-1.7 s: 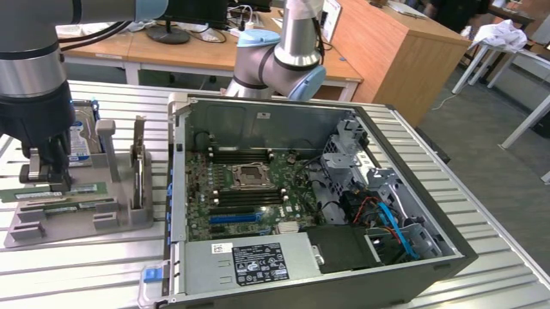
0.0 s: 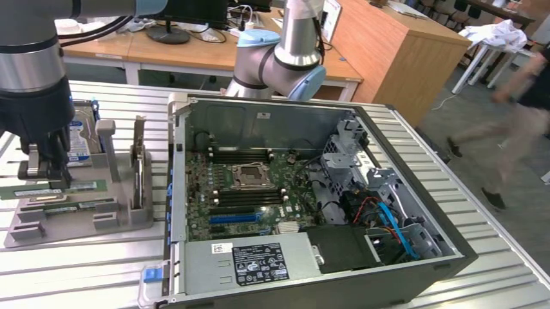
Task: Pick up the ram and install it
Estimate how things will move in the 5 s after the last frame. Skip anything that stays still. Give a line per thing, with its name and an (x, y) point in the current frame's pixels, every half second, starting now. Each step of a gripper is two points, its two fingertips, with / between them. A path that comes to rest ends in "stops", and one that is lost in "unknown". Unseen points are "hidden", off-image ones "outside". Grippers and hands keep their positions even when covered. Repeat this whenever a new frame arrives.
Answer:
green RAM stick: (50, 190) (49, 189) (49, 187) (49, 186) (48, 185) (48, 183) (47, 181) (46, 179) (46, 177) (45, 175) (44, 173)
gripper: (62, 185)/(62, 186) (62, 184)/(62, 185) (62, 184)/(61, 184) (61, 182)/(61, 183) (61, 181)/(60, 182) (60, 179)/(60, 180) (59, 177)/(59, 178) (59, 175)/(58, 176) (58, 173)/(58, 174) (57, 171)/(57, 172) (56, 169)/(56, 169)

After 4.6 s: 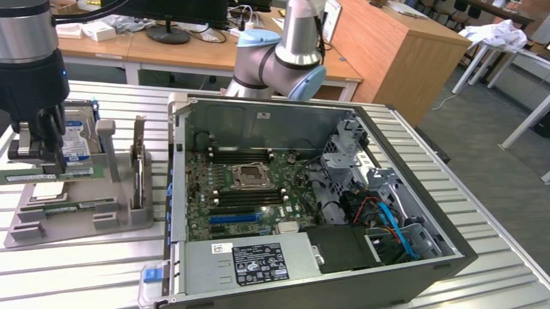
green RAM stick: (45, 174) (44, 172) (43, 170) (42, 168) (41, 166) (40, 163) (40, 161) (39, 159) (38, 156) (37, 154) (36, 151)
gripper: (57, 170)/(56, 171) (56, 168)/(56, 169) (55, 166)/(55, 167) (55, 164)/(54, 165) (54, 162)/(53, 163) (53, 160)/(53, 161) (52, 158)/(52, 158) (51, 155)/(51, 156) (50, 153)/(50, 154) (50, 150)/(49, 151) (49, 148)/(48, 149)

